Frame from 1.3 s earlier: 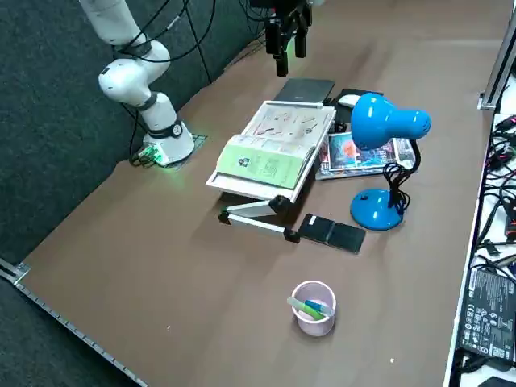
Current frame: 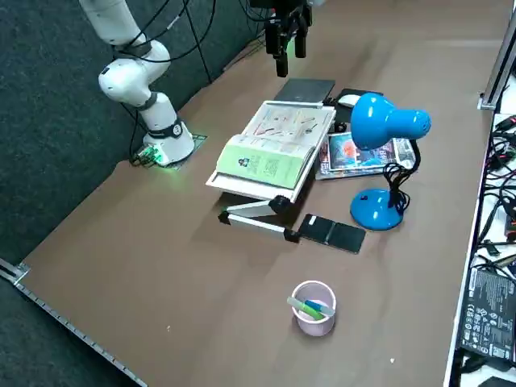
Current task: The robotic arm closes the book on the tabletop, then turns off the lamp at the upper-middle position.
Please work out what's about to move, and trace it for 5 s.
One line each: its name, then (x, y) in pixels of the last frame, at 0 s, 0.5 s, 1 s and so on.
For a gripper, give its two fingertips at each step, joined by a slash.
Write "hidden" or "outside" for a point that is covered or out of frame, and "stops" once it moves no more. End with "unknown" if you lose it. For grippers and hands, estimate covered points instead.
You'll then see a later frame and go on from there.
gripper: (281, 76)/(300, 58) (281, 76)/(299, 58) (275, 79)/(295, 61) (260, 91)/(281, 70) (249, 104)/(270, 79) (240, 122)/(260, 93) (240, 151)/(255, 119) (245, 167)/(257, 135) (251, 175)/(261, 144) (253, 181)/(262, 151) (255, 187)/(262, 156)

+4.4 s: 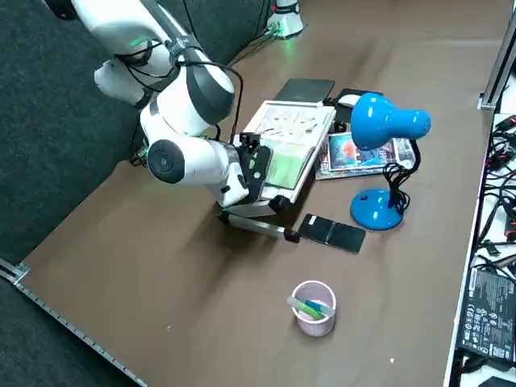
green illustrated book: (276, 143) (276, 143) (276, 143) (276, 143) (276, 141) (277, 138) (278, 134) (278, 129) (279, 123) (281, 119) (283, 117)
gripper: (253, 179)/(262, 148) (254, 186)/(262, 156) (257, 186)/(264, 156) (259, 186)/(265, 156) (260, 181)/(265, 150) (261, 175)/(266, 144) (261, 164)/(268, 133) (267, 146)/(275, 114) (274, 128)/(285, 96) (282, 110)/(295, 78) (293, 100)/(308, 71)

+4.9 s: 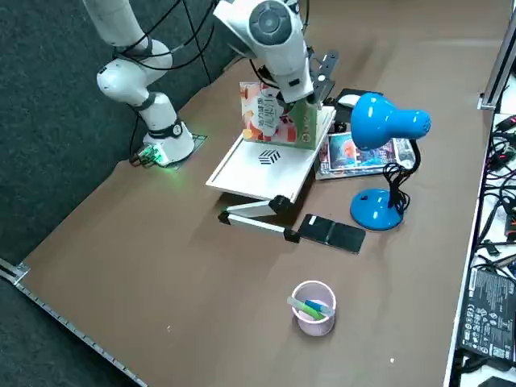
green illustrated book: (283, 116) (286, 119) (288, 122) stops
gripper: (292, 101)/(306, 72) (302, 94)/(316, 67) (296, 98)/(312, 76) (295, 97)/(308, 82) (301, 102)/(303, 101) (306, 113)/(306, 113) (308, 112)/(308, 112) (304, 102)/(313, 93) (306, 98)/(322, 83) (312, 100)/(329, 84) (312, 104)/(330, 88)

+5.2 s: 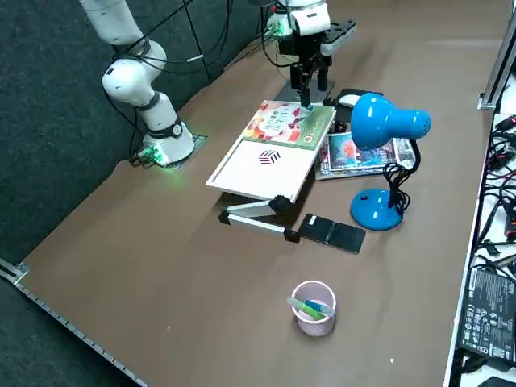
gripper: (305, 106)/(323, 91) (311, 110)/(327, 95) (328, 121)/(334, 116) (350, 125)/(350, 125) (354, 128)/(355, 128) (354, 150)/(355, 150) (352, 164)/(353, 164) (357, 174)/(357, 174) (364, 180)/(364, 180) (367, 187)/(368, 187) (371, 190)/(371, 190)

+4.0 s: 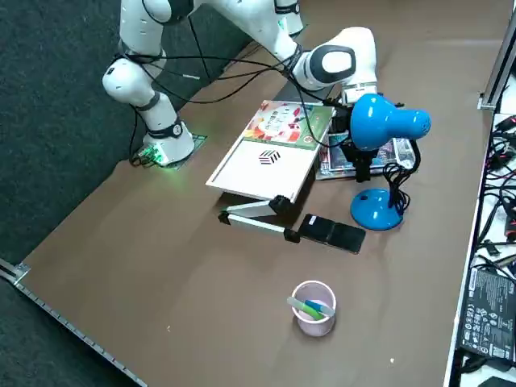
gripper: (364, 180)/(364, 180) (367, 187)/(368, 187) (371, 190)/(371, 190) (371, 192)/(371, 191) (372, 191)/(372, 191) (373, 191)/(373, 191) (375, 192)/(375, 192) (376, 193)/(377, 193) (377, 193)/(377, 192) (374, 193)/(374, 192) (371, 193)/(371, 192)

